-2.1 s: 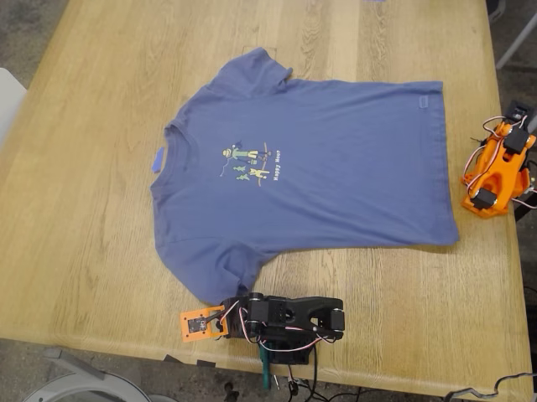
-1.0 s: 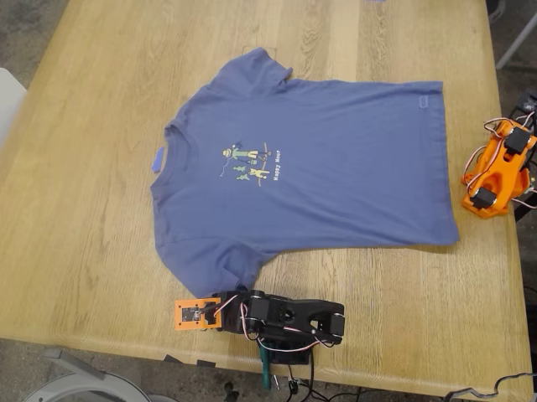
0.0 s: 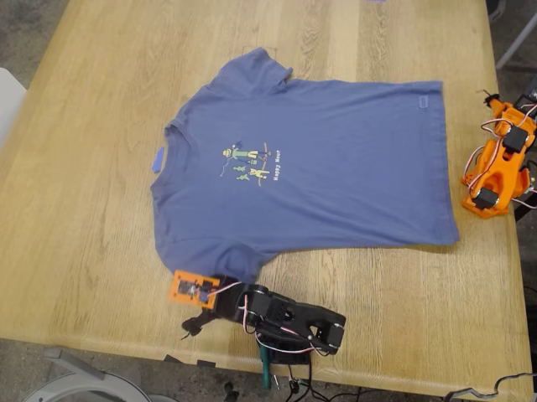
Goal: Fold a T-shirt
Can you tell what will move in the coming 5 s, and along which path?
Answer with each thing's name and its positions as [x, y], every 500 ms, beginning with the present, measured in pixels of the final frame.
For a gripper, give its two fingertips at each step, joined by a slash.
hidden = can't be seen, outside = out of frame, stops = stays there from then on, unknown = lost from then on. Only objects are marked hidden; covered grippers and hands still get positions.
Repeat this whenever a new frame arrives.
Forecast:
left gripper: [185, 336]/[205, 296] [188, 322]/[210, 276] [175, 296]/[199, 248] [168, 262]/[191, 221] [160, 247]/[185, 211] [152, 237]/[179, 205] [145, 227]/[174, 200] [145, 222]/[173, 200] [145, 216]/[173, 200] [150, 209]/[169, 201] [154, 206]/[166, 202]
right gripper: [485, 96]/[502, 109] [462, 95]/[482, 102] [433, 113]/[446, 109] [411, 133]/[428, 112] [382, 151]/[394, 125] [351, 170]/[357, 141] [325, 185]/[326, 155] [320, 188]/[321, 158] [314, 191]/[316, 162] [316, 198]/[318, 170] [321, 202]/[323, 175]

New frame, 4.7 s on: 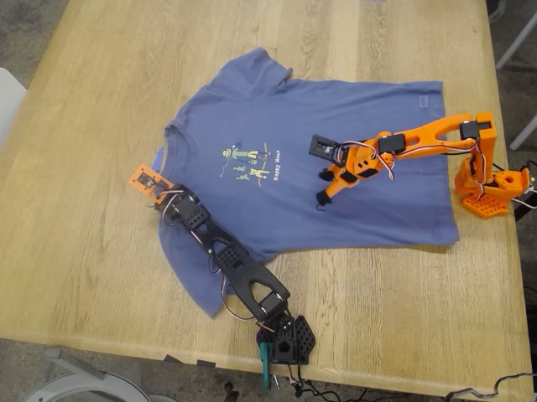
blue T-shirt: [289, 170] [289, 170] [289, 170] [290, 170] [290, 170] [291, 170] [292, 169] [297, 166] [303, 162] [310, 157] [320, 150]
left gripper: [154, 206]/[166, 202] [155, 206]/[166, 202] [156, 206]/[166, 202] [159, 204]/[169, 200] [167, 201]/[176, 197] [180, 195]/[189, 191] [194, 188]/[202, 185] [217, 176]/[225, 173] [242, 162]/[250, 160] [274, 151]/[282, 150] [313, 149]/[320, 149]
right gripper: [319, 203]/[321, 175] [322, 201]/[325, 174] [324, 200]/[329, 174] [324, 202]/[329, 176] [318, 202]/[324, 177] [312, 205]/[318, 179] [313, 196]/[315, 183] [315, 185]/[315, 177] [316, 175]/[317, 168] [320, 160]/[320, 154] [332, 144]/[332, 138]

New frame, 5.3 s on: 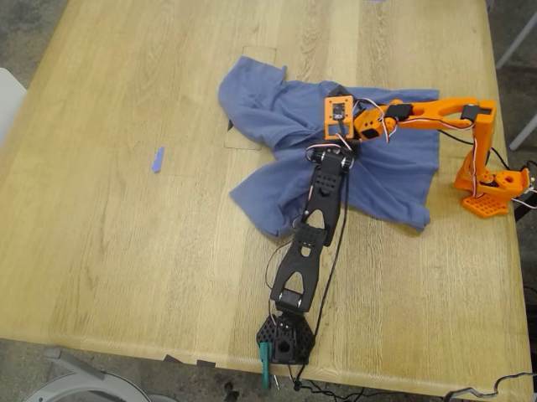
blue T-shirt: [326, 147] [338, 145] [342, 146] [344, 146] [345, 147] [346, 147] [346, 147] [345, 146] [344, 146] [341, 145] [335, 144]
left gripper: [332, 150]/[340, 151] [368, 162]/[375, 165] [386, 174]/[394, 177] [396, 183]/[404, 187] [399, 189]/[408, 194] [393, 182]/[415, 204] [394, 177]/[411, 203] [390, 181]/[403, 200] [386, 185]/[395, 196] [377, 182]/[383, 188] [359, 168]/[366, 173]
right gripper: [346, 138]/[345, 132] [345, 137]/[344, 131] [347, 136]/[346, 130] [349, 135]/[348, 129] [350, 135]/[349, 129] [350, 135]/[349, 129] [350, 135]/[349, 129] [350, 135]/[349, 130] [350, 136]/[349, 130] [353, 136]/[352, 130] [362, 136]/[361, 130]

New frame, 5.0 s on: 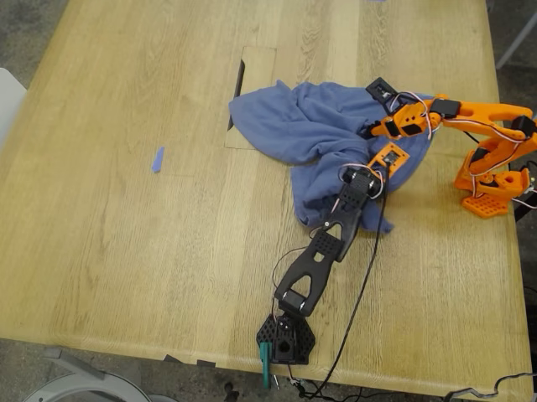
blue T-shirt: [335, 144] [334, 140] [334, 143] [335, 146] [338, 146] [357, 148] [386, 152] [411, 147] [412, 127] [434, 118] [450, 124]
left gripper: [359, 168]/[366, 173] [346, 151]/[352, 155] [338, 149]/[345, 153] [333, 148]/[340, 151] [334, 146]/[341, 150] [339, 146]/[347, 150] [357, 139]/[364, 145] [372, 133]/[380, 139] [363, 114]/[372, 120] [388, 127]/[397, 133] [419, 143]/[428, 150]
right gripper: [362, 136]/[361, 130] [378, 118]/[377, 112] [383, 109]/[383, 102] [388, 99]/[389, 92] [391, 87]/[393, 80] [414, 78]/[416, 70] [444, 78]/[449, 70] [467, 60]/[475, 54] [483, 36]/[492, 32] [501, 22]/[511, 20] [505, 25]/[513, 19]

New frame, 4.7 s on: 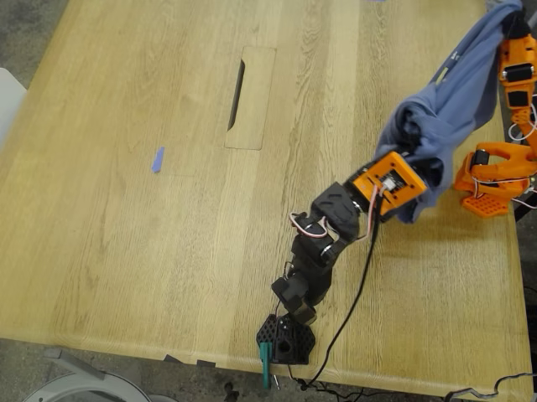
blue T-shirt: [446, 116] [453, 130] [428, 162] [396, 177] [376, 182] [360, 184] [343, 186] [325, 175] [315, 164] [309, 155] [309, 150]
left gripper: [406, 133]/[415, 139] [428, 150]/[436, 157] [413, 180]/[420, 187] [374, 190]/[381, 195] [337, 185]/[345, 188] [302, 176]/[310, 178] [266, 168]/[275, 167] [246, 156]/[254, 154] [237, 147]/[245, 145] [232, 140]/[241, 138] [235, 137]/[244, 136]
right gripper: [509, 18]/[519, 16] [502, 29]/[509, 22] [474, 65]/[478, 56] [445, 97]/[448, 88] [408, 107]/[410, 98] [369, 110]/[371, 103] [330, 114]/[332, 107] [307, 107]/[309, 100] [298, 97]/[300, 90] [295, 86]/[298, 79] [297, 80]/[300, 74]

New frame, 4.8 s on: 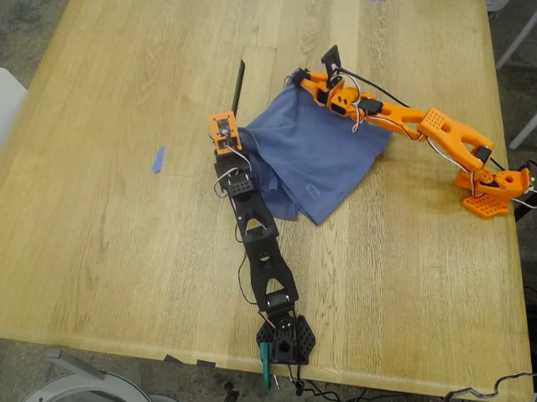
blue T-shirt: [306, 149] [313, 152] [319, 156] [325, 162] [326, 162] [324, 167] [326, 172] [329, 176] [330, 180] stops
left gripper: [230, 136]/[238, 134] [243, 139]/[251, 138] [261, 147]/[269, 146] [286, 159]/[294, 159] [300, 178]/[308, 178] [304, 187]/[312, 187] [306, 198]/[315, 199] [309, 209]/[318, 211] [300, 212]/[323, 216] [284, 210]/[329, 217] [270, 193]/[305, 196]
right gripper: [293, 80]/[296, 73] [304, 81]/[305, 75] [321, 84]/[321, 79] [349, 90]/[347, 85] [367, 113]/[362, 109] [374, 127]/[371, 122] [383, 140]/[379, 135] [391, 153]/[388, 147] [392, 154]/[389, 148] [388, 146]/[386, 140] [374, 144]/[372, 138]

